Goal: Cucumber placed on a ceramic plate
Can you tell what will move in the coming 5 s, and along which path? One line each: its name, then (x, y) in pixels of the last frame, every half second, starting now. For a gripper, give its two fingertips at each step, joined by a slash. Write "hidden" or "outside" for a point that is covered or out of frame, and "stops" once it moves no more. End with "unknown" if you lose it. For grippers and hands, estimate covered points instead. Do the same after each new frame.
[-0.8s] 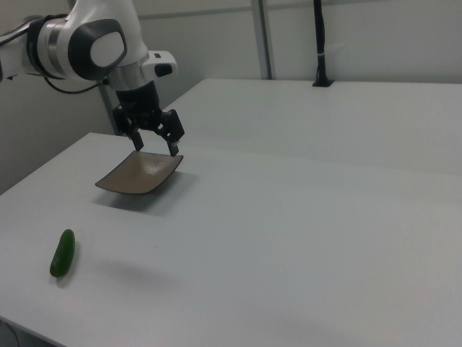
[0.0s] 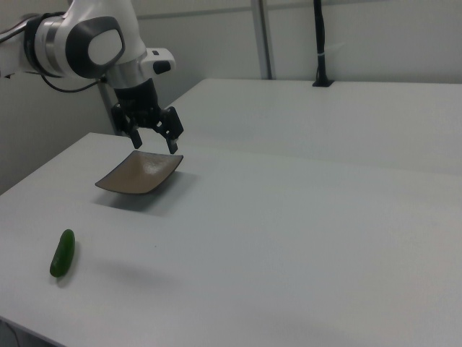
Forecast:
green cucumber: (63, 253) (63, 253) (63, 253) (63, 253) (63, 253) (63, 253) (63, 253) (63, 254) (64, 255) (65, 253) (68, 240)
gripper: (174, 152)/(142, 148) (153, 155)/(120, 152) (131, 167)/(97, 164) (79, 179)/(41, 181) (45, 209)/(5, 211) (48, 234)/(12, 236) (64, 241)/(31, 242) (78, 253)/(47, 254) (80, 258)/(55, 260) (75, 261)/(61, 261) (79, 248)/(66, 249)

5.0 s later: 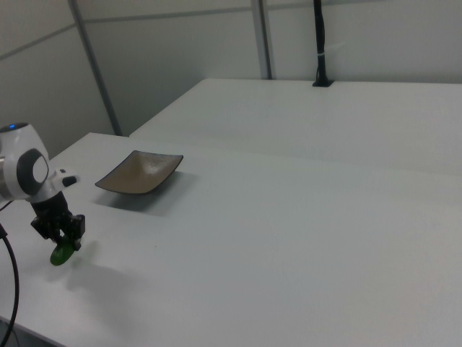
green cucumber: (67, 241) (84, 215) (101, 188) (118, 162) (129, 154) (136, 160) (143, 167) (147, 171) stops
gripper: (78, 250)/(65, 251) (93, 211)/(80, 210) (118, 193)/(105, 192) (131, 171)/(119, 170) (140, 161)/(128, 159) (143, 167)/(132, 165) (153, 172)/(138, 168) (154, 157)/(129, 151) (151, 131)/(125, 126) (151, 133)/(125, 127) (151, 147)/(126, 139)

